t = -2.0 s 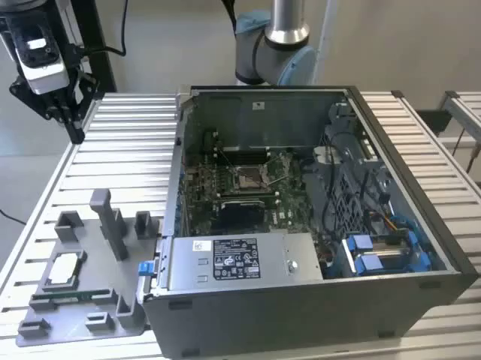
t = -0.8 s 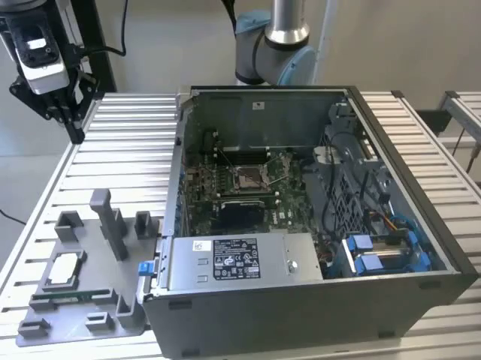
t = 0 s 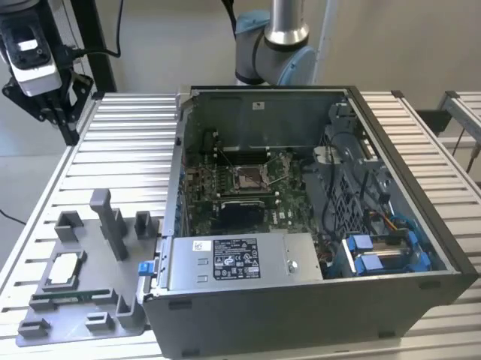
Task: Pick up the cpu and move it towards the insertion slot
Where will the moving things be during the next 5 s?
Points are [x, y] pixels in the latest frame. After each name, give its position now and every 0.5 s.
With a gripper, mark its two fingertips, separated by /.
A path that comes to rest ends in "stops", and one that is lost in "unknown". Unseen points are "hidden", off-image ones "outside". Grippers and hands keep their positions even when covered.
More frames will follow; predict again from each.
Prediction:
black two-finger gripper: [70, 145]/[76, 143] [63, 149]/[69, 147] [57, 153]/[63, 151] [51, 157]/[58, 156] [46, 163]/[52, 161] [40, 168]/[47, 166] [35, 173]/[42, 171] [30, 177]/[37, 175] [27, 179]/[34, 178] stops

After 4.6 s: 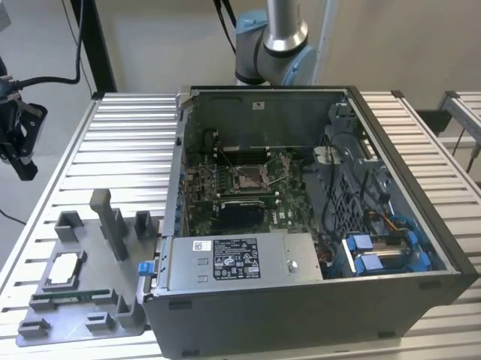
black two-finger gripper: [26, 179]/[32, 178] [26, 179]/[32, 178] [21, 179]/[35, 178] [10, 177]/[43, 175] [4, 177]/[48, 175] [5, 180]/[49, 178] [7, 183]/[51, 180] [8, 186]/[52, 183] [10, 190]/[53, 187] [12, 195]/[55, 193] [14, 200]/[56, 197]

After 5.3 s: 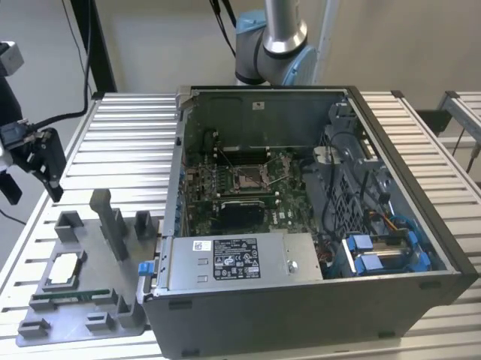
black two-finger gripper: [15, 202]/[57, 200] [17, 209]/[59, 207] [19, 215]/[61, 213] [22, 221]/[63, 219] [23, 226]/[64, 223] [25, 231]/[65, 229] [27, 237]/[67, 234] [29, 243]/[68, 240] [31, 247]/[70, 244] [33, 252]/[71, 248] [35, 256]/[73, 253]

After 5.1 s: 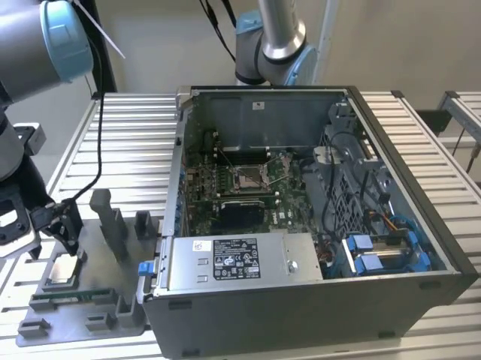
black two-finger gripper: [35, 257]/[73, 254] [38, 261]/[75, 257] [40, 264]/[76, 261] [41, 268]/[77, 265] [42, 270]/[77, 268] [43, 272]/[77, 270] [43, 273]/[77, 271] [46, 273]/[76, 272] stops

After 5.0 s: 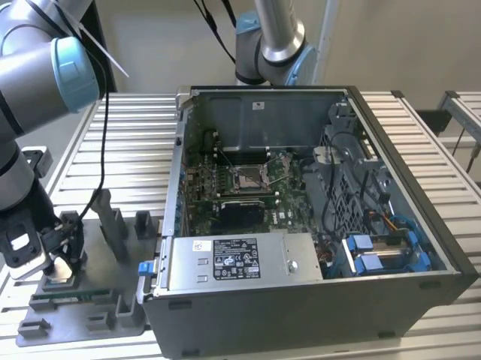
silver square CPU: [62, 268] [62, 268] [62, 268] [62, 268] [62, 267] [62, 266] [59, 263] [57, 260] [54, 257] [51, 253] [49, 249]
black two-finger gripper: [48, 273]/[74, 272] [48, 273]/[74, 272] [48, 273]/[74, 272] [48, 273]/[74, 272] [48, 272]/[74, 271] [47, 272]/[74, 270] [45, 269]/[72, 267] [43, 266]/[70, 264] [41, 262]/[68, 260] [38, 258]/[65, 256] [35, 254]/[63, 252]

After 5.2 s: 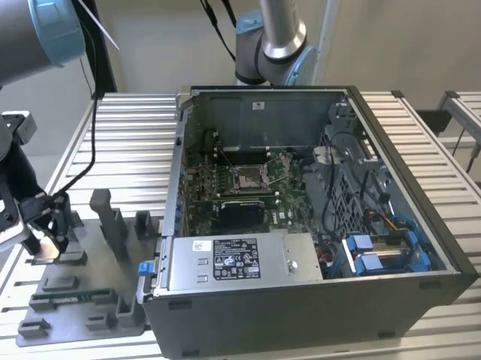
silver square CPU: [47, 247] [44, 242] [40, 237] [36, 231] [32, 226] [29, 222] [25, 217] [20, 211] [14, 203] [9, 196] [5, 188]
black two-finger gripper: [34, 253]/[62, 250] [30, 247]/[58, 245] [26, 242]/[55, 239] [22, 237]/[52, 234] [18, 231]/[48, 228] [14, 227]/[45, 223] [10, 222]/[42, 219] [5, 216]/[38, 213] [0, 208]/[33, 205] [0, 201]/[29, 198] [0, 193]/[24, 191]

